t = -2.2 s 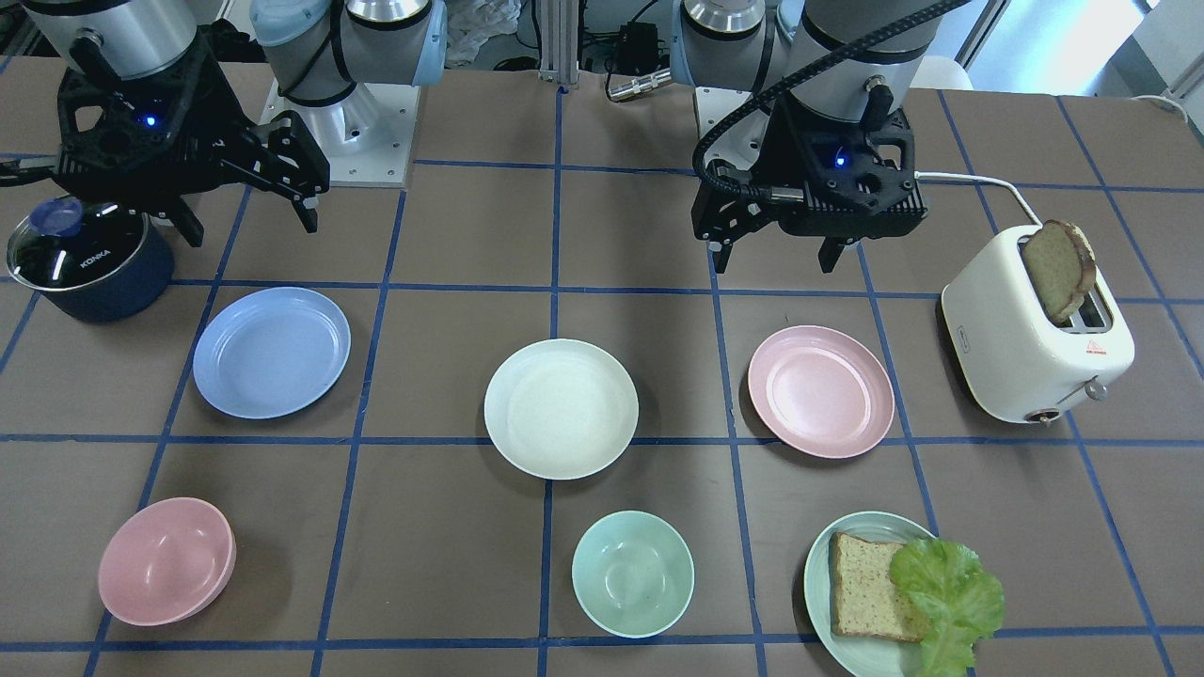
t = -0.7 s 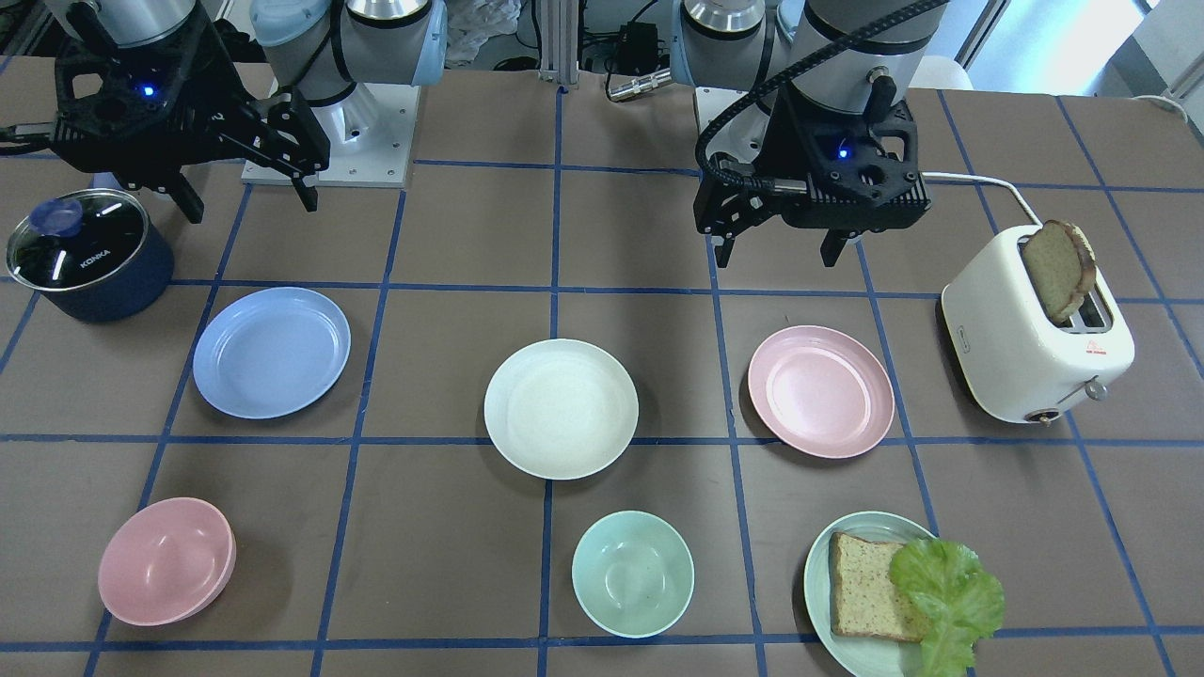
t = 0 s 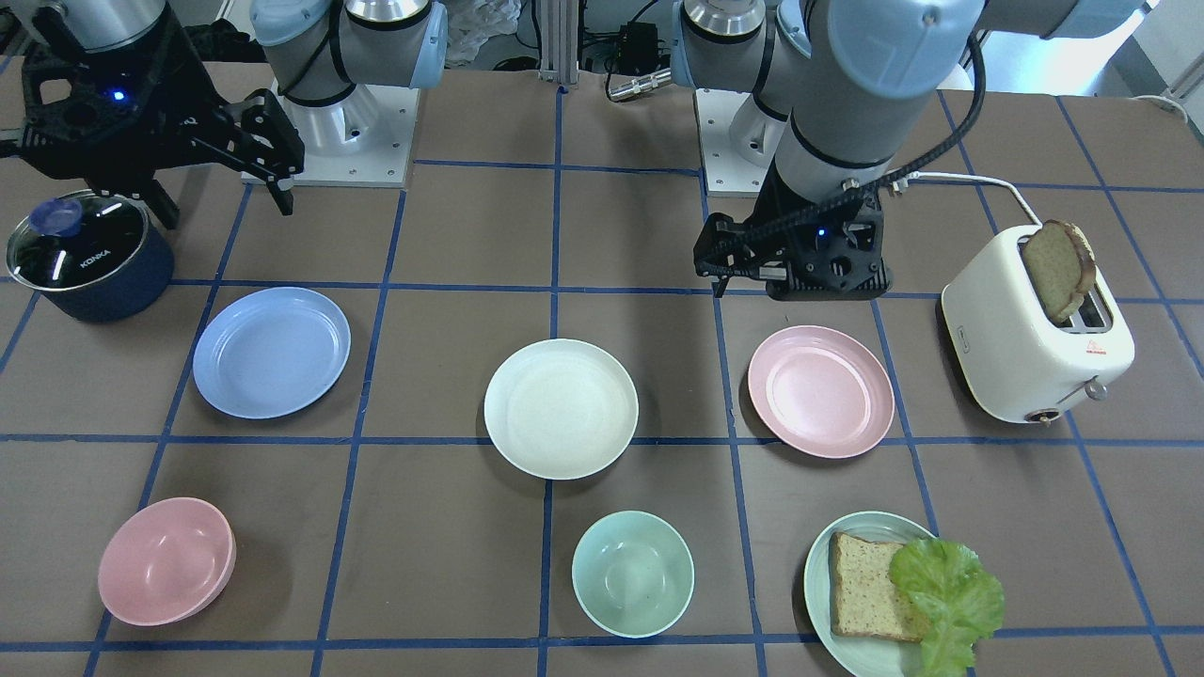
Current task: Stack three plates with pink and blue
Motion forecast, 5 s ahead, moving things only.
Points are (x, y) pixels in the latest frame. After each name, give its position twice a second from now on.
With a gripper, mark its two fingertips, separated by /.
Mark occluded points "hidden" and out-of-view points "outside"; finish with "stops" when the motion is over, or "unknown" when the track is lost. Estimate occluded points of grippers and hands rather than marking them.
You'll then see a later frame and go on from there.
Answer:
pink plate: (820, 391) (820, 391) (820, 391) (815, 390) (808, 388) (747, 393) (677, 399) (623, 403) (592, 406) (561, 408) (559, 408)
robot's left gripper: (807, 287)/(721, 289) (790, 339)/(723, 342) (775, 369)/(715, 372) (753, 379)/(729, 380) (744, 378)/(740, 378) (684, 374)/(680, 374) (592, 380)/(588, 379) (528, 373)/(524, 373) (498, 373)/(495, 372) (491, 385)/(485, 384) (516, 403)/(458, 392)
robot's right gripper: (285, 210)/(181, 222) (176, 233)/(79, 243) (135, 274)/(51, 284) (155, 315)/(80, 325) (187, 334)/(119, 345) (198, 347)/(140, 357) (208, 356)/(158, 365) (210, 363)/(168, 371) (216, 364)/(180, 371) (217, 366)/(189, 371) (212, 368)/(194, 371)

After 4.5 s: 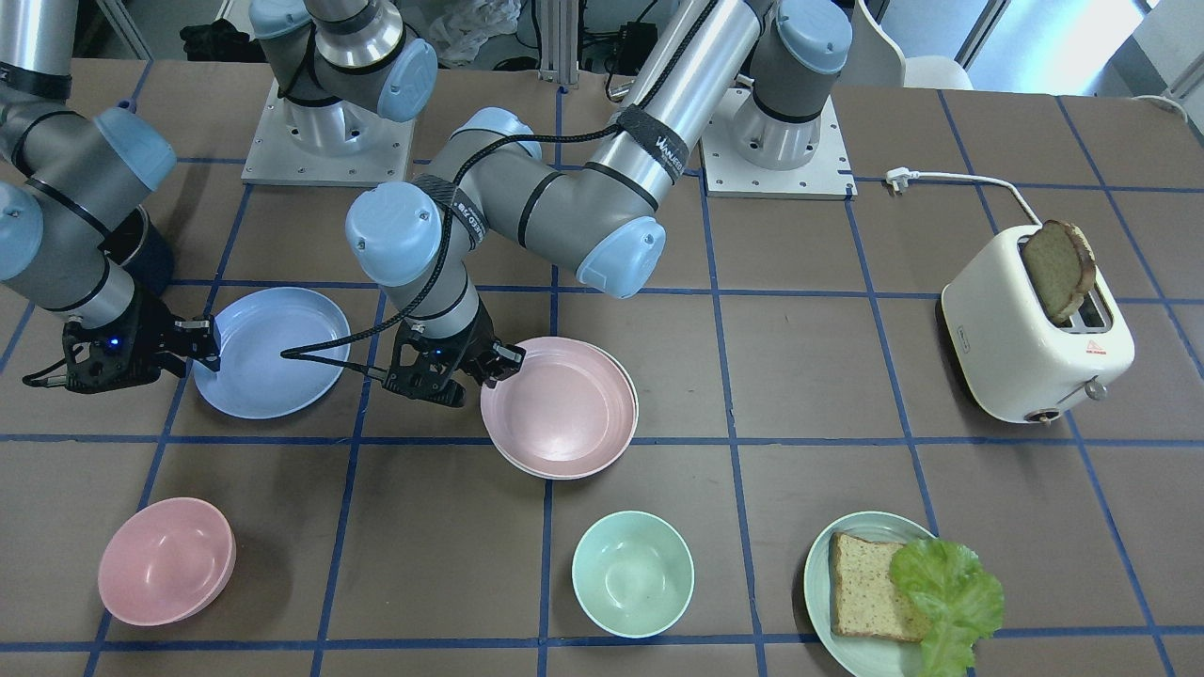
blue plate: (271, 352) (271, 352) (264, 360) (256, 368) (250, 369) (295, 374) (374, 384) (453, 393) (505, 402) (545, 409) (554, 411)
robot's left gripper: (492, 387)/(482, 384) (517, 404)/(457, 392) (598, 396)/(515, 386) (746, 342)/(656, 339) (809, 260)/(717, 258) (827, 255)/(733, 251) (830, 253)/(736, 248) (826, 252)/(734, 246) (827, 251)/(735, 246) (836, 250)/(743, 246) (838, 246)/(745, 241)
robot's right gripper: (217, 366)/(189, 371) (211, 368)/(195, 371) (198, 371)/(195, 371) (184, 370)/(180, 370) (164, 365)/(161, 366) (199, 368)/(196, 368) (281, 369)/(278, 369) (371, 375)/(368, 375) (431, 377)/(428, 376) (488, 389)/(485, 389) (502, 389)/(499, 389)

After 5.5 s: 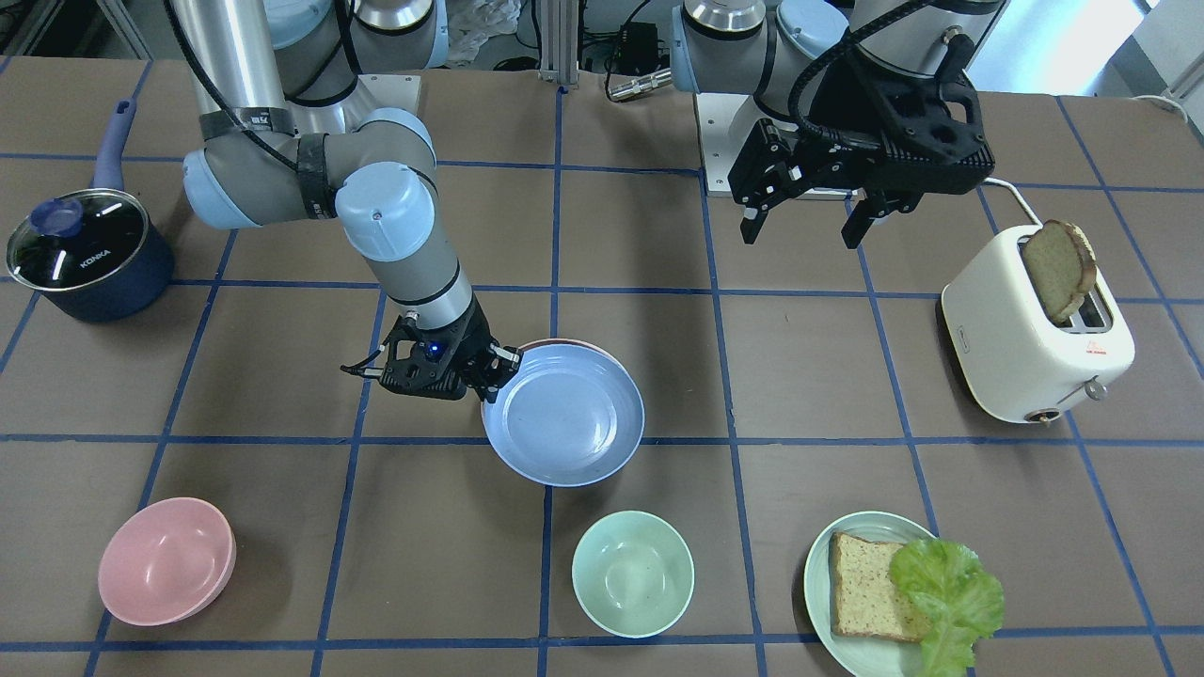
robot's right gripper: (492, 395)/(489, 394) (490, 395)/(487, 394) (490, 390)/(487, 390) (493, 392)/(484, 391) (510, 401)/(460, 396) (500, 418)/(442, 416) (441, 413)/(375, 414) (345, 365)/(270, 369) (290, 303)/(208, 309) (278, 254)/(193, 257) (300, 231)/(212, 235)

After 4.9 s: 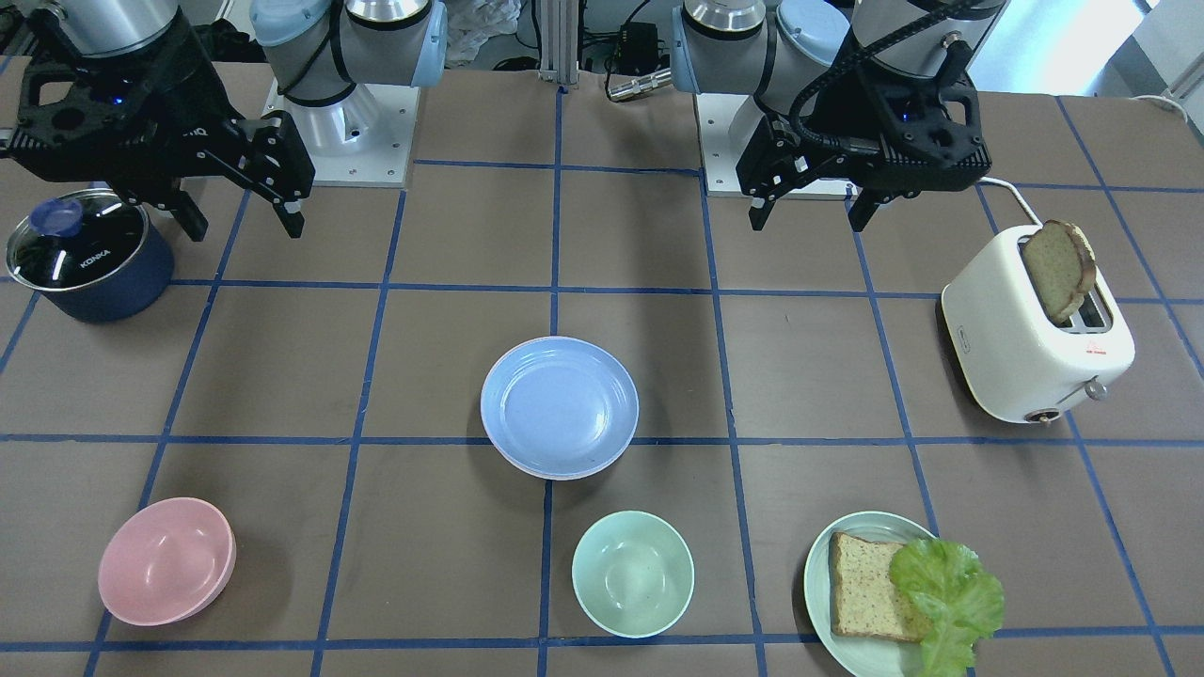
robot's right gripper: (294, 231)/(206, 234) (322, 232)/(233, 237) (318, 229)/(230, 233) (323, 222)/(228, 228) (328, 215)/(223, 226) stops

